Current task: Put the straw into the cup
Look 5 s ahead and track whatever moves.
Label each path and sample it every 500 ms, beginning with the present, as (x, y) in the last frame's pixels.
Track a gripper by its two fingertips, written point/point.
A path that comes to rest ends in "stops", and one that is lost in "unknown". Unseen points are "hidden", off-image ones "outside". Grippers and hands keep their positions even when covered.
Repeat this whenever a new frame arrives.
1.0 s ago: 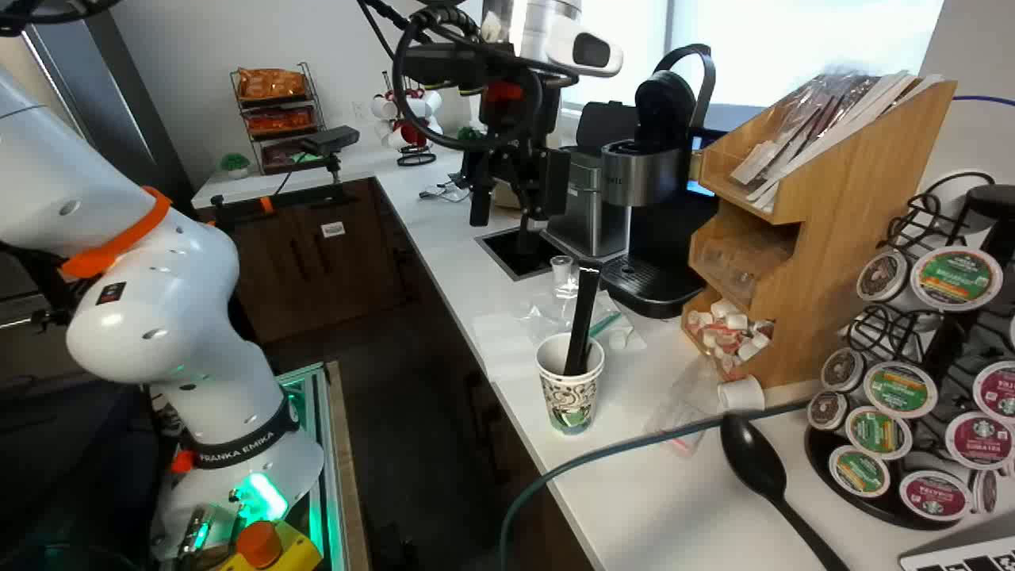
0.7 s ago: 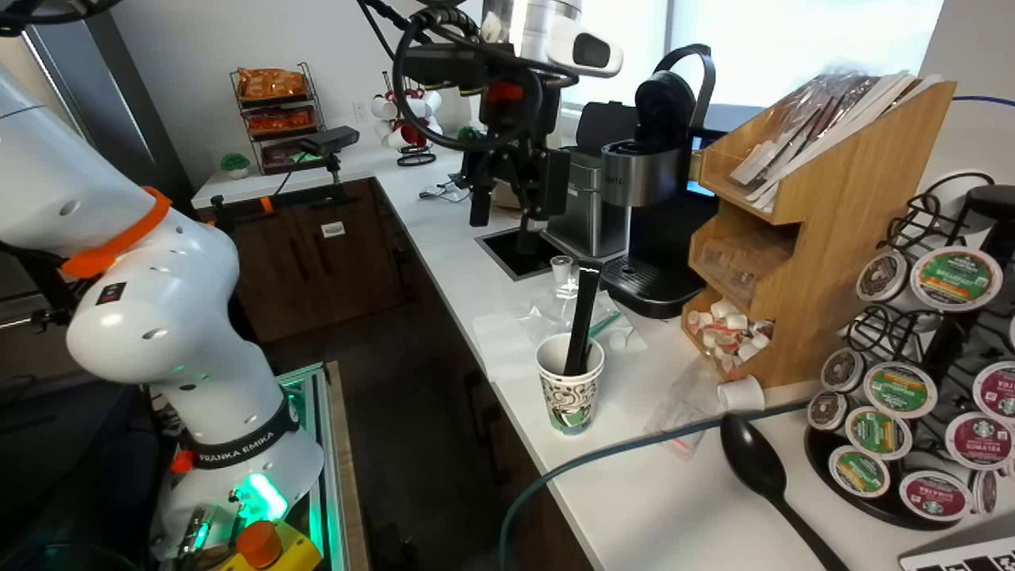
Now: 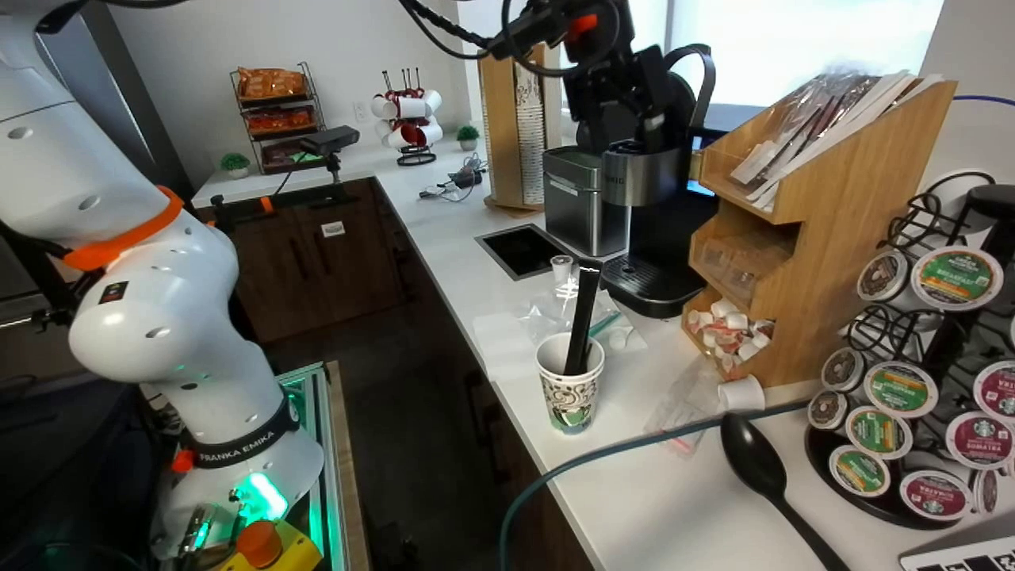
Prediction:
white paper-wrapped straw: (825, 132) (825, 132) (825, 132) (825, 132) (825, 132) (824, 132) (822, 135) (819, 135) (806, 42) (753, 8) (624, 62)
gripper: (655, 151)/(607, 154) (764, 80)/(714, 96) (763, 95)/(722, 102) (802, 125)/(775, 118) (814, 149)/(793, 139) (821, 159)/(810, 153) (822, 140)/(813, 136) (819, 136)/(818, 135) outside outside (622, 43)/(621, 43)

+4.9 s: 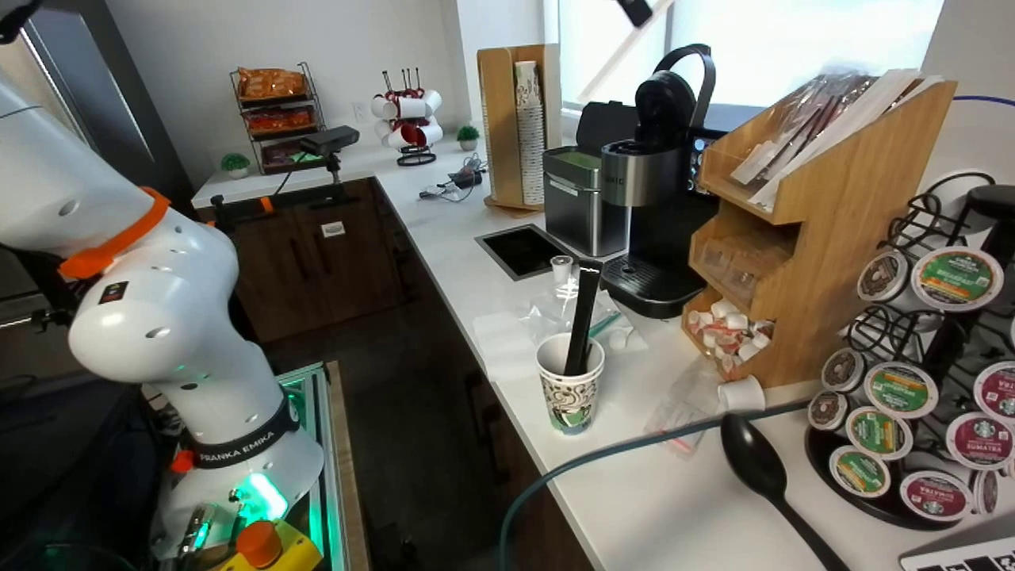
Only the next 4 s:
white paper-wrapped straw: (630, 44) (591, 174) (552, 305) (586, 319) (599, 324) (594, 313) (611, 309) (629, 305) (635, 320)
patterned paper cup: (569, 384) (569, 384) (569, 384) (587, 380) (613, 386) (627, 397) (599, 384) (588, 379) (588, 379)
black tongs: (579, 341) (579, 341) (579, 341) (610, 333) (646, 340) (660, 373) (629, 367) (617, 365) (617, 365)
gripper: (643, 24)/(643, 24) (552, 169)/(552, 169) (552, 303)/(552, 303) (601, 331)/(601, 330) (604, 329)/(604, 328) (592, 308)/(592, 308) (609, 307)/(609, 306) (633, 302)/(633, 301) (643, 295)/(640, 291)

